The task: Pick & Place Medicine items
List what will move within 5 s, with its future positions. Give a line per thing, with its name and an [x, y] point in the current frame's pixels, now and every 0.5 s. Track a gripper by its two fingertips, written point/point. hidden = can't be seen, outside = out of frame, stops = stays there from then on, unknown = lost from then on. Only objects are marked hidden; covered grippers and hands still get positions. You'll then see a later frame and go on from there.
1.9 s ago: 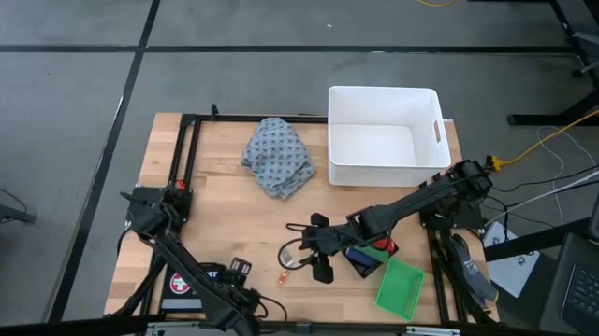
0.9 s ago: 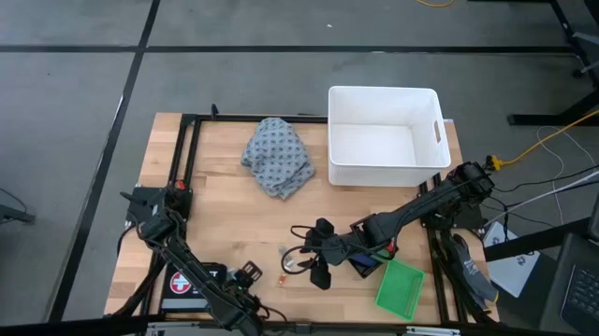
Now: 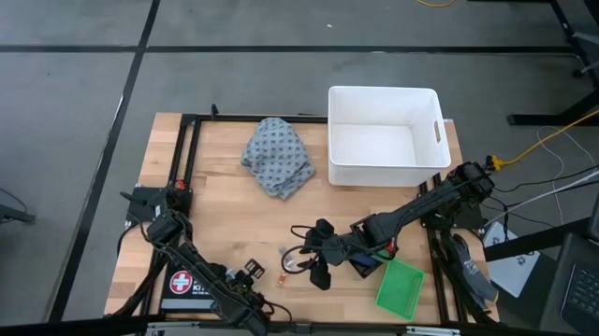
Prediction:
small white tube with blue cap: [233, 277] [265, 279] [277, 275] [288, 271] [294, 265] [293, 266] [294, 266] [303, 259] hidden hidden hidden
robot's left gripper: [244, 275]/[241, 279] [268, 273]/[267, 277] [267, 278]/[266, 284] [292, 268]/[291, 274] [301, 261]/[299, 267] [300, 262]/[299, 268] [300, 265]/[298, 271] [293, 257]/[290, 275] [274, 261]/[271, 277] [277, 264]/[274, 280] [277, 265]/[274, 281]
robot's right gripper: [298, 265]/[300, 253] [295, 254]/[298, 241] [286, 265]/[287, 249] [288, 271]/[289, 254] [291, 272]/[292, 255] [291, 270]/[292, 257] [291, 267]/[292, 256] [293, 262]/[295, 252] [344, 256]/[347, 248] [395, 282]/[399, 275] [401, 294]/[406, 285]

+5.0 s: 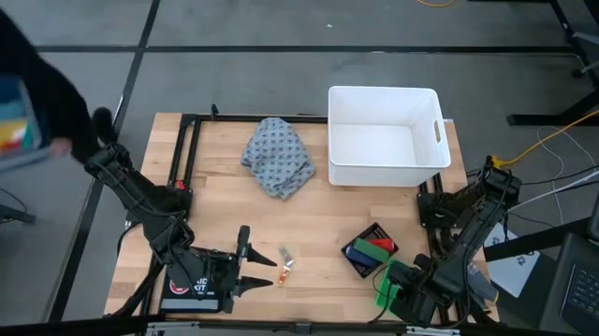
robot's left gripper: [277, 265]/[274, 281] [275, 261]/[272, 276] [268, 249]/[267, 263] [271, 248]/[271, 261] [247, 257]/[248, 271] stops
robot's right gripper: [401, 294]/[406, 285] [386, 304]/[391, 289] [339, 295]/[340, 279] [305, 264]/[309, 253] [291, 259]/[296, 249] [286, 261]/[291, 252] [278, 254]/[281, 248] [281, 254]/[284, 248] [314, 252]/[317, 245] [378, 273]/[382, 267] [392, 291]/[396, 286]

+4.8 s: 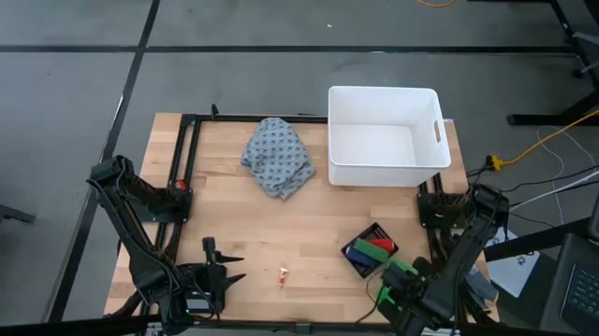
robot's right gripper: [394, 286]/[398, 281] [390, 292]/[398, 283] [354, 314]/[359, 296] [308, 292]/[303, 279] [303, 273]/[295, 265] [290, 273]/[282, 267] [290, 273]/[282, 268] [288, 276]/[280, 272] [287, 274]/[281, 271] [288, 260]/[283, 256] [324, 263]/[320, 256]

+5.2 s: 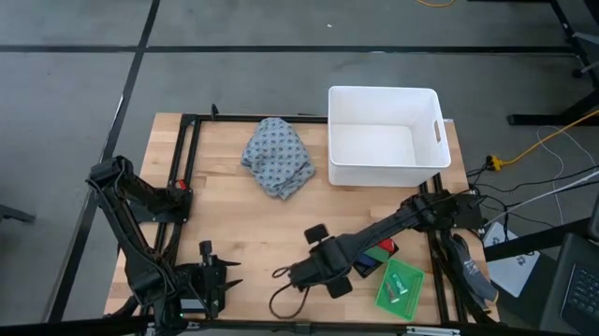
robot's left gripper: [242, 264]/[244, 278] [243, 265]/[244, 280] [243, 267]/[244, 281] [245, 263]/[247, 278] [262, 254]/[265, 267] [278, 241]/[281, 254] [277, 196]/[281, 214] [277, 180]/[278, 197] [273, 164]/[272, 180] [264, 158]/[265, 172] [265, 169]/[265, 169]
robot's right gripper: [326, 264]/[323, 257] [333, 259]/[331, 251] [366, 255]/[366, 247] [402, 275]/[403, 268] [403, 281]/[405, 274] [398, 290]/[401, 275] [389, 298]/[389, 282] [387, 295]/[387, 279] stops

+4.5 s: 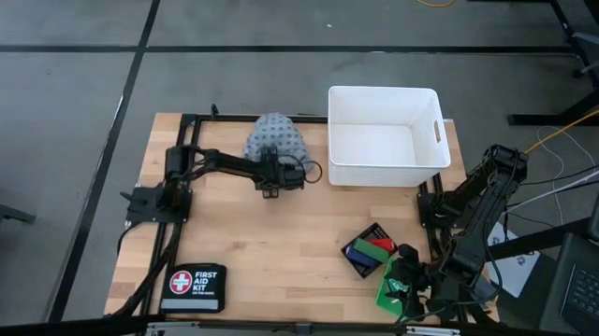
blue-grey patterned cloth: [276, 148] [281, 149] [298, 150] [331, 150] [371, 135] [378, 126] [372, 143] [371, 148] stops
robot's left gripper: [264, 158]/[265, 172] [265, 169]/[265, 169] [282, 155]/[282, 155] [301, 145]/[301, 145] [349, 125]/[349, 125] [363, 106]/[363, 107] [362, 110]/[365, 122] [318, 168]/[311, 182] [261, 230]/[251, 248] [217, 222]/[211, 240] [220, 236]/[215, 252]
robot's right gripper: [385, 294]/[385, 278] [384, 293]/[384, 277] [383, 293]/[383, 277] [383, 293]/[382, 277] [382, 293]/[381, 277] [381, 294]/[381, 277] [376, 293]/[375, 276] [376, 310]/[369, 291] [398, 293]/[385, 276] [419, 277]/[405, 262] [420, 277]/[405, 265]

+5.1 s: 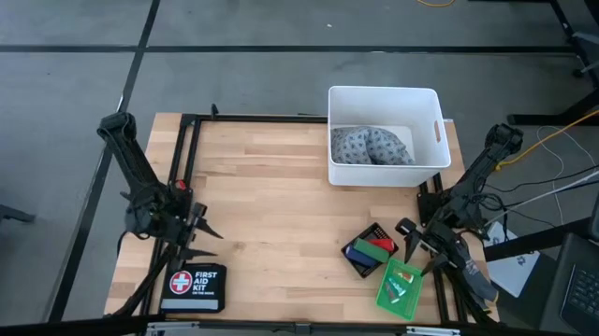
robot's left gripper: [220, 238]/[215, 253] [222, 239]/[216, 253] [204, 217]/[198, 232] [208, 226]/[202, 240] [207, 229]/[199, 243] [212, 230]/[206, 243] [215, 223]/[211, 237] stops
robot's right gripper: [420, 276]/[405, 264] [417, 275]/[402, 263] [418, 275]/[402, 262] [411, 273]/[398, 261] [434, 259]/[420, 245] [409, 261]/[397, 248] stops

